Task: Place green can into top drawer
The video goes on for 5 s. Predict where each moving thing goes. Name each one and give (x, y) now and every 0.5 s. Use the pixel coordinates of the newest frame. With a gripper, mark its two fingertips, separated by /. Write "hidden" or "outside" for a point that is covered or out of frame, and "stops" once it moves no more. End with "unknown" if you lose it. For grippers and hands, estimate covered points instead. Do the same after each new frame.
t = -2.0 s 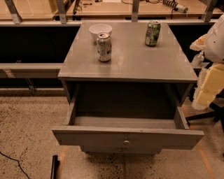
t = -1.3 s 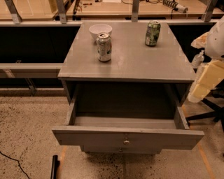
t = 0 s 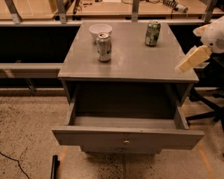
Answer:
green can: (153, 33) (153, 33) (153, 33) (153, 33) (153, 33) (153, 33) (153, 33) (153, 33) (157, 32) (163, 31) (170, 28)
robot gripper: (177, 71)/(194, 31) (169, 60)/(189, 28) (163, 50)/(185, 25) (159, 44)/(184, 24) (155, 42)/(181, 23) (149, 39)/(173, 24) (146, 35)/(163, 24) (146, 36)/(157, 28) (151, 36)/(159, 29) (157, 37)/(165, 30) (164, 35)/(173, 28)

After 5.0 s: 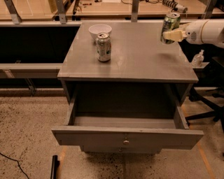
green can: (170, 28) (165, 33) (161, 37) (163, 36) (155, 55) (149, 71) (148, 71) (137, 84) (123, 96) (115, 103) (111, 107)
robot gripper: (164, 35)/(173, 28) (159, 40)/(168, 33) (156, 44)/(164, 36) (156, 43)/(165, 35) (148, 62)/(157, 54) (142, 79)/(152, 69) (141, 79)/(150, 69) (131, 93)/(139, 82) (119, 105)/(126, 93) (113, 112)/(119, 99) (110, 116)/(114, 102)

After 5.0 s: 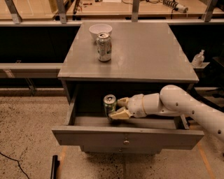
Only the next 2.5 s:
green can: (111, 107) (110, 110) (116, 110) (121, 111) (121, 111) (120, 112)
robot gripper: (110, 116)/(114, 102) (109, 118)/(114, 105) (114, 118)/(121, 99) (121, 114)/(129, 91) (128, 99)/(133, 85) (136, 84)/(137, 78)

